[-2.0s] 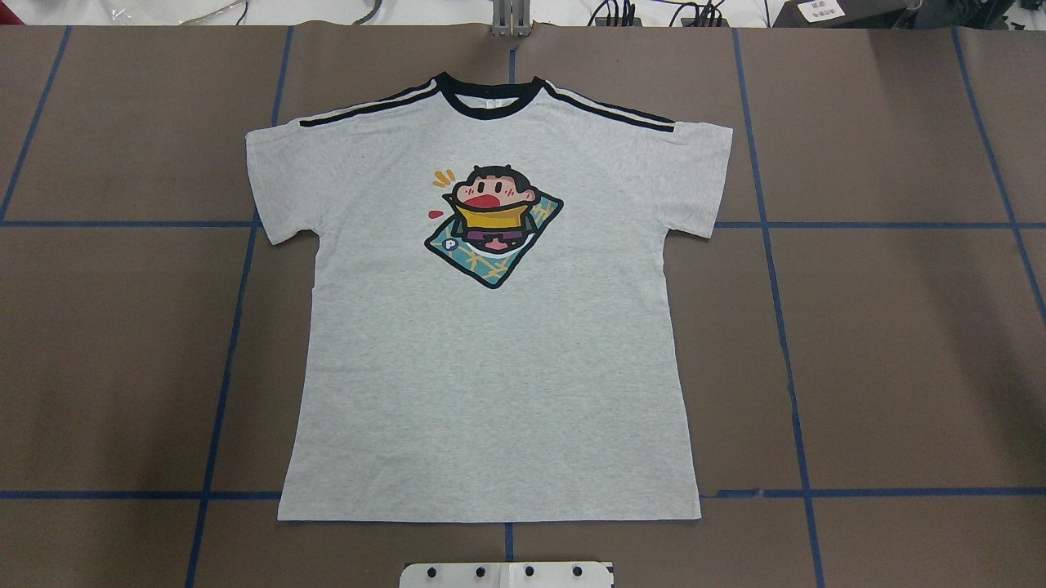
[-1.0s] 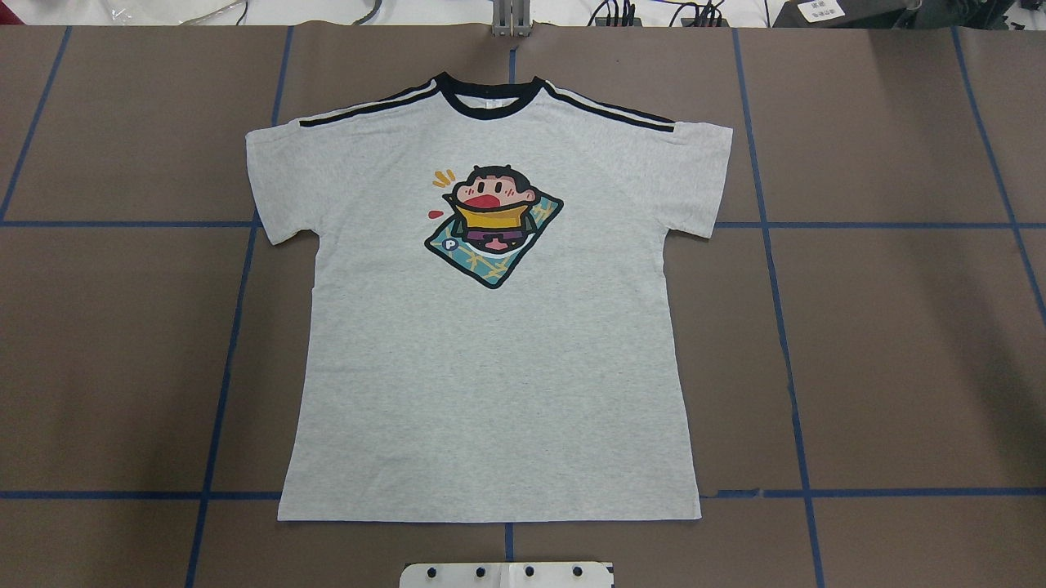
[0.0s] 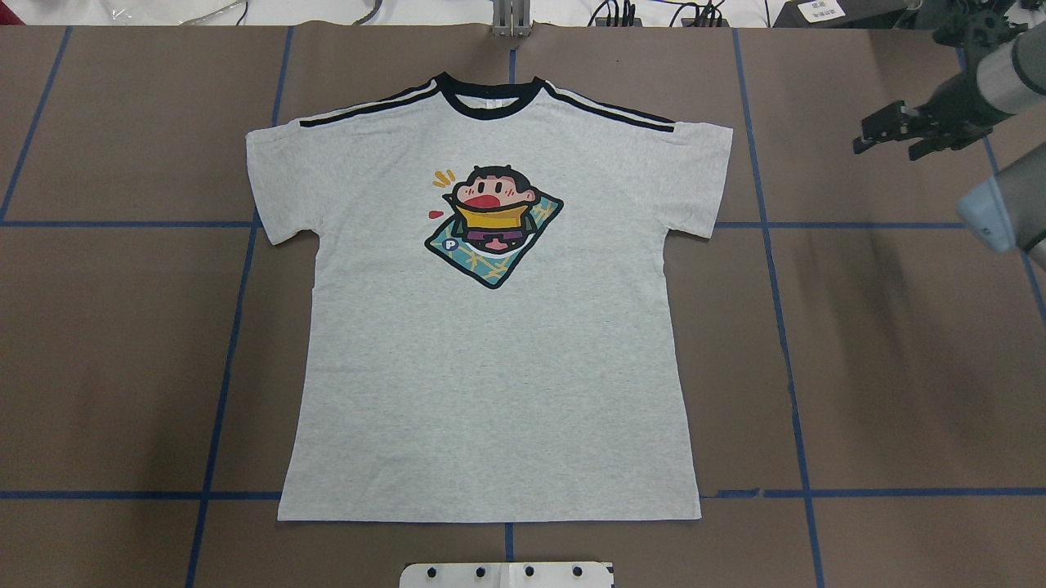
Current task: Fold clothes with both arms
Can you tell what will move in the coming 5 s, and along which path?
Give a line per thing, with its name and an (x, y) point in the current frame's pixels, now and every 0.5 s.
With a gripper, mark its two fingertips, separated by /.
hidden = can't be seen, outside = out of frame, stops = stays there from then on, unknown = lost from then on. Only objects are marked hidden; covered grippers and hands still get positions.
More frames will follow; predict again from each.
robot's right gripper: (859, 150)/(911, 155) (752, 123)/(804, 133) (711, 119)/(757, 131) (702, 119)/(741, 130) (707, 126)/(733, 132) (720, 129)/(720, 129) (709, 116)/(709, 116) (645, 122)/(645, 122) (596, 119)/(596, 119) (592, 116)/(592, 116) (556, 108)/(582, 118)

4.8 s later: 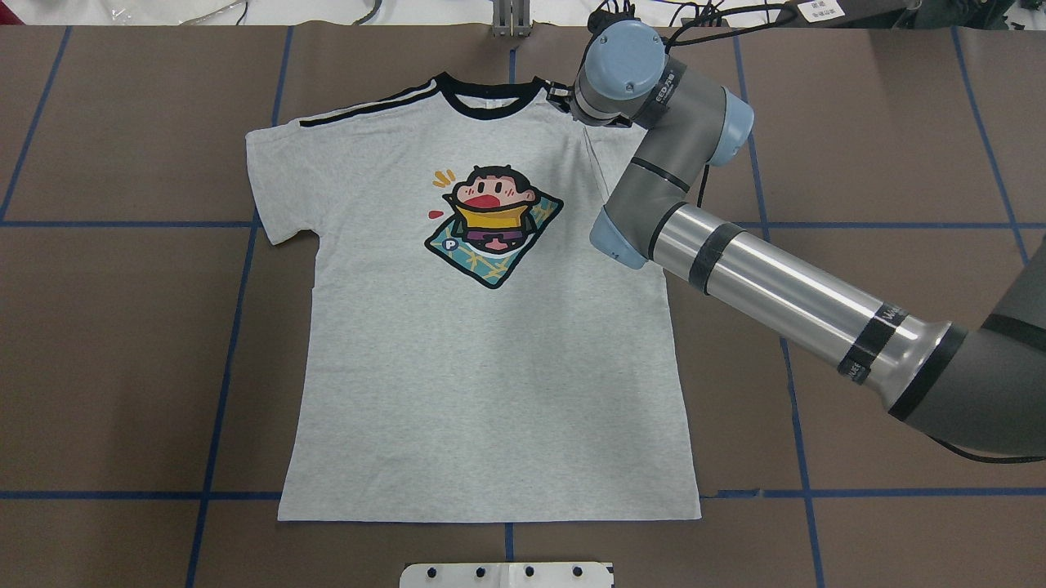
robot's left gripper: outside outside/(14, 119) (129, 136)/(179, 131) (219, 139)/(263, 134) (243, 145)/(271, 142) (258, 145)/(259, 144) (299, 122)/(300, 122) (396, 139)/(398, 139) (404, 131)/(404, 131) (406, 124)/(419, 120) (389, 149)/(421, 140)
robot's right gripper: (575, 115)/(586, 118) (558, 115)/(609, 138) (628, 170)/(683, 196) (648, 181)/(704, 207) (651, 181)/(707, 207) (650, 179)/(705, 204) (649, 179)/(705, 205) (649, 179)/(705, 205) (649, 181)/(705, 206) (651, 182)/(706, 207) (635, 247)/(695, 269)

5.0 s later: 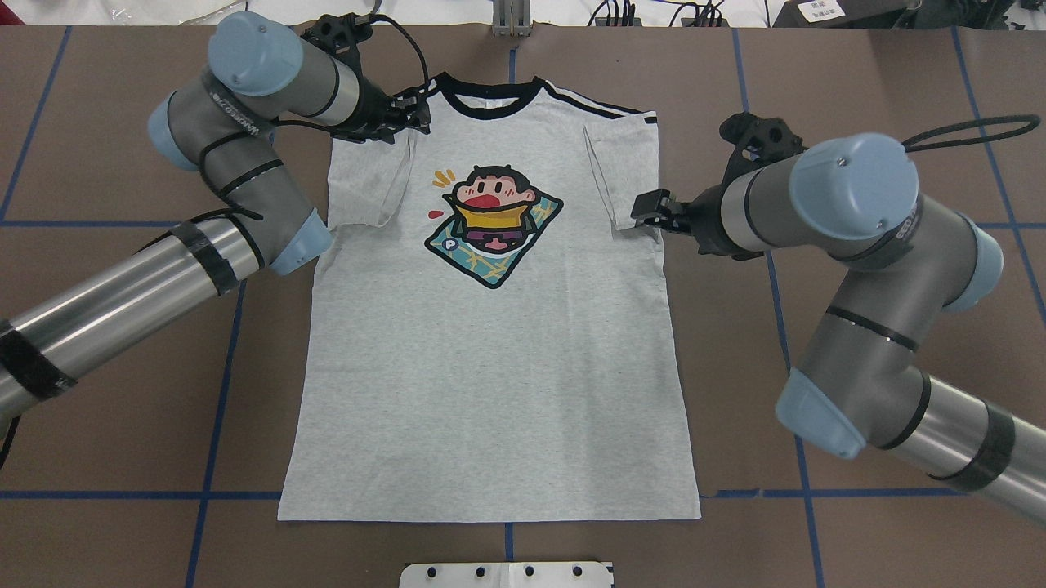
robot's left gripper: (385, 154)/(418, 144) (338, 210)/(374, 198) (269, 283)/(318, 268) (263, 292)/(311, 276) (262, 293)/(312, 276) (261, 293)/(311, 276) (284, 332)/(333, 309) (276, 451)/(330, 424) (255, 515)/(314, 482) (268, 543)/(314, 516) (272, 542)/(304, 524)
robot's right gripper: (633, 258)/(693, 281) (627, 401)/(681, 432) (658, 476)/(710, 519) (666, 485)/(714, 529) (667, 492)/(711, 534) (680, 503)/(695, 518) (684, 509)/(685, 510) stops

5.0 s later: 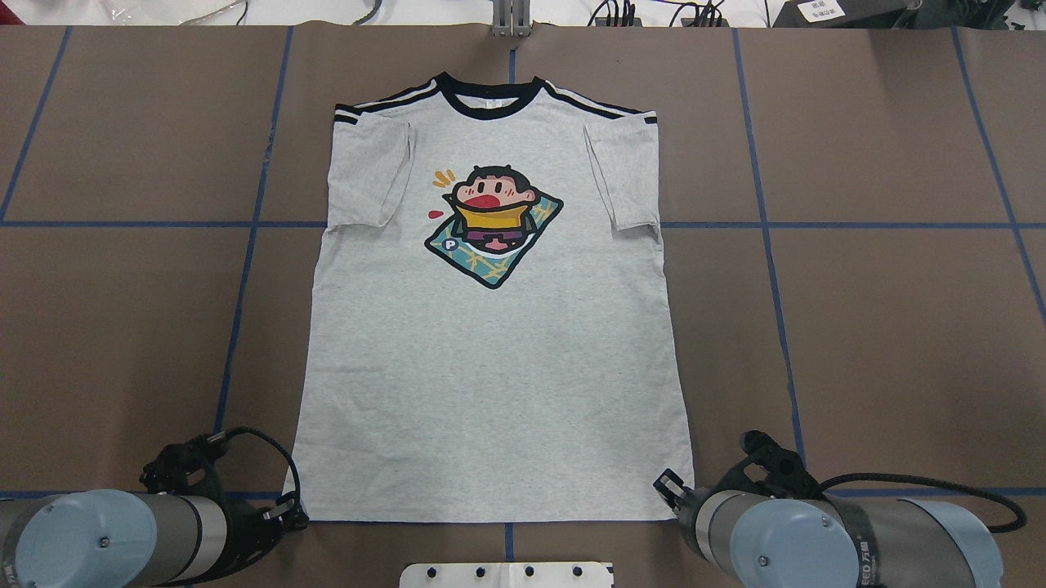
grey cartoon T-shirt: (492, 309) (492, 309) (492, 309) (492, 310) (494, 315) (499, 321) (500, 294) (502, 249) (495, 218) (492, 203) (492, 200)
robot's left gripper: (272, 542)/(304, 523) (273, 531)/(304, 513) (277, 524)/(300, 511) (290, 515)/(290, 514) (295, 521)/(296, 520) (296, 522)/(296, 522) (318, 396)/(319, 396) (323, 241)/(323, 241) (311, 164)/(312, 164) (316, 137)/(317, 137) (315, 130)/(315, 130)
robot's right gripper: (682, 507)/(683, 508) (682, 507)/(683, 508) (683, 507)/(684, 508) (683, 507)/(684, 508) (696, 514)/(698, 516) (711, 500)/(712, 501) (693, 399)/(694, 399) (677, 263)/(678, 264) (661, 174)/(662, 175) (657, 129)/(658, 129) (654, 113)/(655, 114)

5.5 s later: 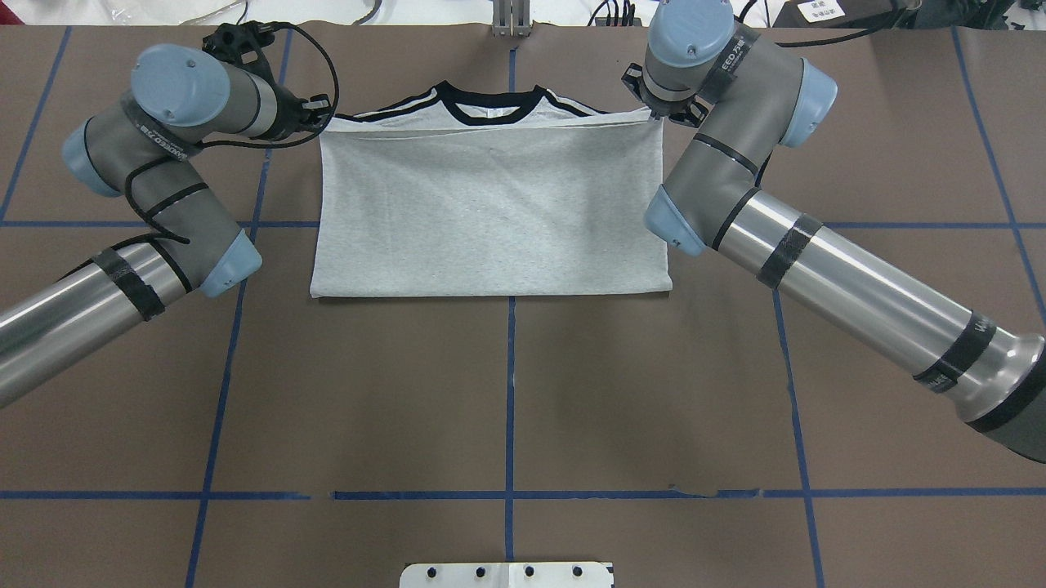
grey cartoon T-shirt: (492, 198) (494, 196) (494, 196) (494, 195) (494, 194) (494, 194) (494, 194) (494, 194) (494, 196) (527, 240) (578, 344)
robot's left gripper: (318, 124)/(318, 124) (323, 121)/(323, 121) (323, 119)/(324, 119) (310, 115)/(330, 108) (308, 117)/(329, 110) (305, 119)/(327, 112) (305, 119)/(327, 112) (303, 120)/(325, 113) (302, 121)/(324, 114) (309, 153)/(330, 145) (319, 211)/(340, 200)
robot's right gripper: (658, 113)/(659, 114) (663, 115)/(664, 116) (661, 111)/(664, 113) (646, 94)/(680, 116) (646, 178)/(688, 212) (654, 248)/(695, 284) (651, 266)/(688, 298) (659, 278)/(668, 286) (664, 275)/(665, 276) (700, 388)/(701, 389) outside

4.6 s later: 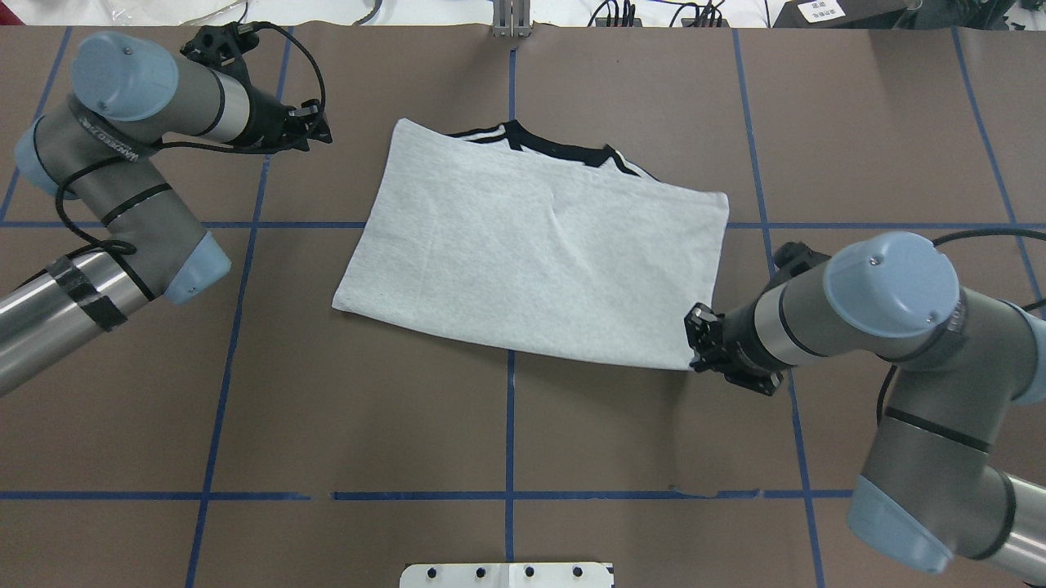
grey cartoon T-shirt: (536, 252) (591, 373) (613, 421) (613, 421) (613, 421) (613, 421) (610, 420) (577, 399) (524, 345) (492, 300) (476, 277)
robot's left gripper: (311, 164)/(332, 155) (322, 230)/(343, 218) (356, 336)/(382, 316) (379, 413)/(407, 392) (391, 431)/(418, 410) (396, 418)/(421, 398) (397, 395)/(407, 387) (375, 338)/(376, 338) (362, 198)/(363, 198) (377, 113)/(377, 112) (378, 103)/(395, 89)
robot's right gripper: (705, 435)/(707, 436) outside (713, 535)/(765, 571) (672, 344)/(726, 397) (662, 248)/(707, 301) (655, 237)/(700, 291) (650, 232)/(694, 287) (644, 230)/(689, 285) (643, 233)/(687, 288) (626, 246)/(671, 298) (579, 294)/(627, 340)

